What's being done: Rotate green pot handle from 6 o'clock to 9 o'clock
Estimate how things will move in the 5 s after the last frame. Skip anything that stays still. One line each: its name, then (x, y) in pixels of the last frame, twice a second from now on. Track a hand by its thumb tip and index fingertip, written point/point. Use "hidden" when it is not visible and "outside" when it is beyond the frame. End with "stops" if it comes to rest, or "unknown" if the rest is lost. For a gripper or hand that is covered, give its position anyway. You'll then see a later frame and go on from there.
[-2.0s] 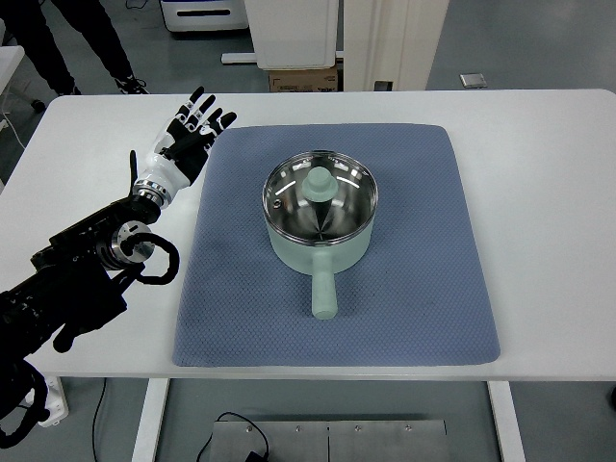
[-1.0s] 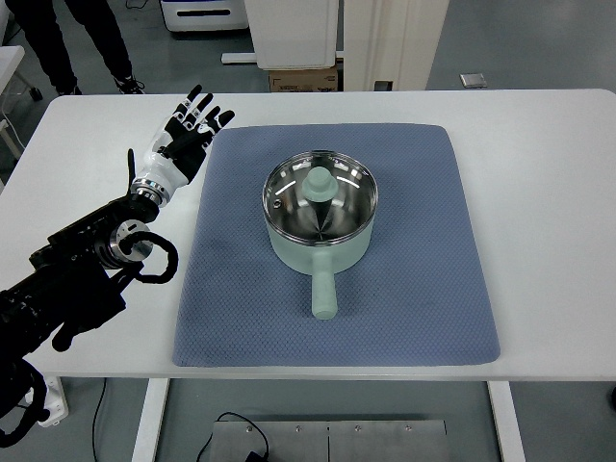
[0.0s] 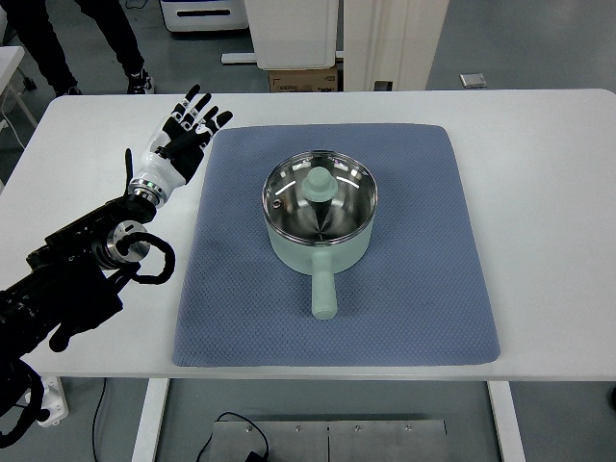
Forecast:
black and white robot hand: (231, 114)/(198, 86) (217, 102)/(184, 72) (192, 74)/(160, 28) (190, 52)/(175, 8) (211, 149)/(260, 42) (227, 268)/(333, 153) (230, 330)/(345, 261) (231, 350)/(344, 298) (239, 349)/(349, 305) (248, 349)/(357, 312) (253, 354)/(360, 329)

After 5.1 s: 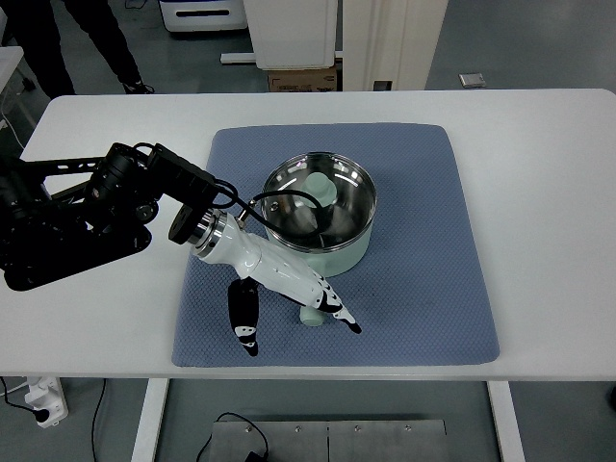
green pot with lid: (319, 223) (317, 223) (316, 222) (314, 220) (313, 216) (310, 213) (308, 209) stops
black and white robot hand: (254, 354)/(360, 332) (240, 357)/(347, 338) (221, 355)/(328, 341) (197, 344)/(300, 342) (181, 317)/(280, 315) (171, 291)/(266, 282) (163, 276)/(255, 261) (207, 223)/(282, 176) (264, 160)/(320, 75) (265, 98)/(287, 5) (210, 48)/(174, 0)

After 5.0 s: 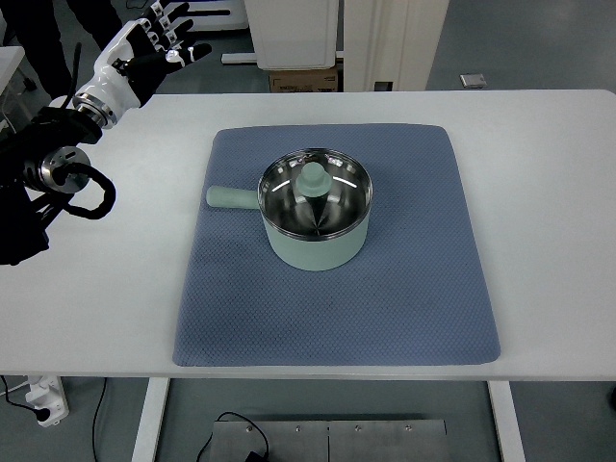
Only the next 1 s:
black and white robot hand: (210, 48)/(173, 0) (204, 74)/(162, 41) (230, 101)/(188, 75)

